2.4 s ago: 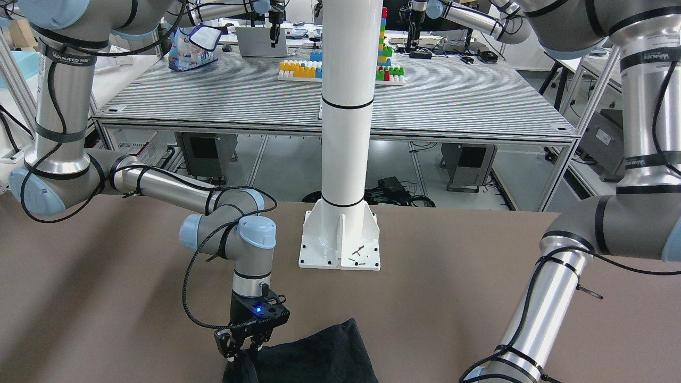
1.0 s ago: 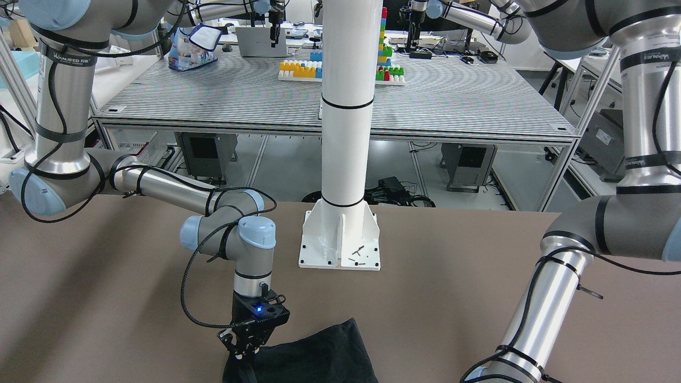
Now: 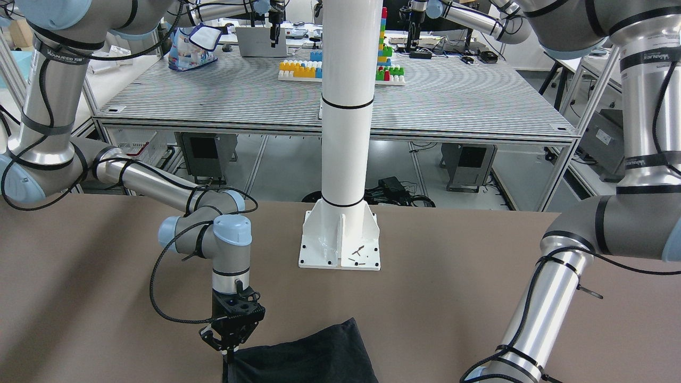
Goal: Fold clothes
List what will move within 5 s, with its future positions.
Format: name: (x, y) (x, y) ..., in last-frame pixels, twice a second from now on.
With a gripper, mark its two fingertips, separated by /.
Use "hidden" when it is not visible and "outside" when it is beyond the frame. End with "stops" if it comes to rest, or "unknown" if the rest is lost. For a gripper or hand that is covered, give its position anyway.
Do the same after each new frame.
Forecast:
black garment: (310, 361) (310, 354) (310, 348) stops
left gripper: (228, 354)/(232, 353) (242, 331)/(245, 330) (255, 307)/(259, 307) (254, 305)/(264, 304) (247, 313)/(267, 309) (238, 324)/(268, 315) (236, 327)/(268, 318) stops
right gripper: outside outside outside outside outside (387, 382)/(422, 382) (384, 347)/(416, 349) (377, 328)/(405, 331) (370, 317)/(394, 321) (363, 306)/(383, 312) (368, 305)/(376, 308)

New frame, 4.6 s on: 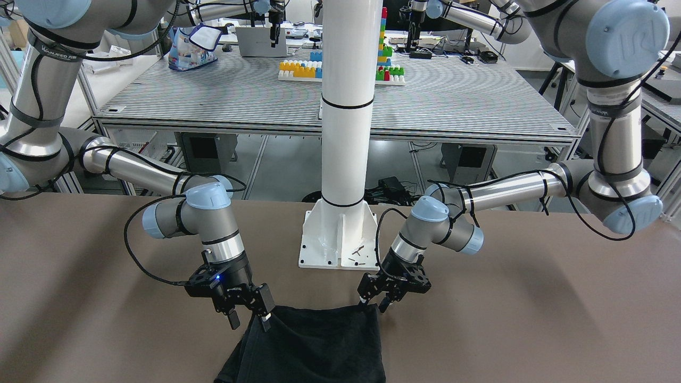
black garment: (310, 347) (310, 347) (310, 347) (310, 347) (310, 347) (310, 347) (310, 346) (311, 345) (313, 342) (312, 344) (287, 372)
left gripper: (235, 328)/(267, 321) (235, 328)/(267, 321) (232, 332)/(262, 328) (232, 334)/(259, 333) (239, 328)/(262, 331) (247, 325)/(263, 328) (255, 322)/(263, 323) (258, 321)/(263, 322) (258, 322)/(262, 323) (255, 330)/(259, 330) (232, 380)/(238, 380)
right gripper: (362, 305)/(382, 311) (369, 305)/(376, 308) (370, 305)/(375, 307) (370, 306)/(375, 308) (370, 306)/(375, 308) (369, 305)/(373, 307) (367, 302)/(371, 304) (368, 303)/(372, 306) (372, 308)/(376, 310) (376, 312)/(380, 314) outside

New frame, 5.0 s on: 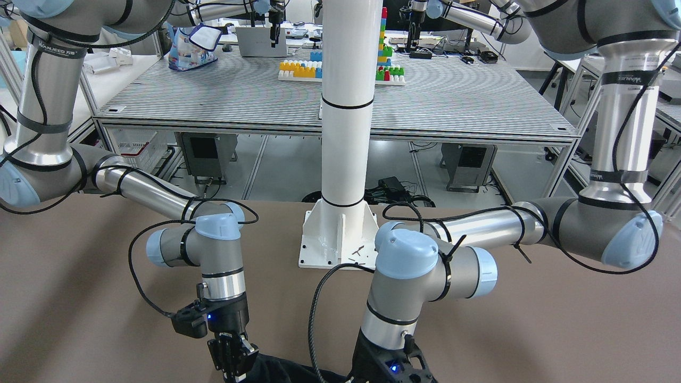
black garment: (285, 373) (269, 375) (254, 377) (257, 377) (257, 377) (255, 377) (252, 377) (249, 376) (244, 376) (240, 376) (237, 376)

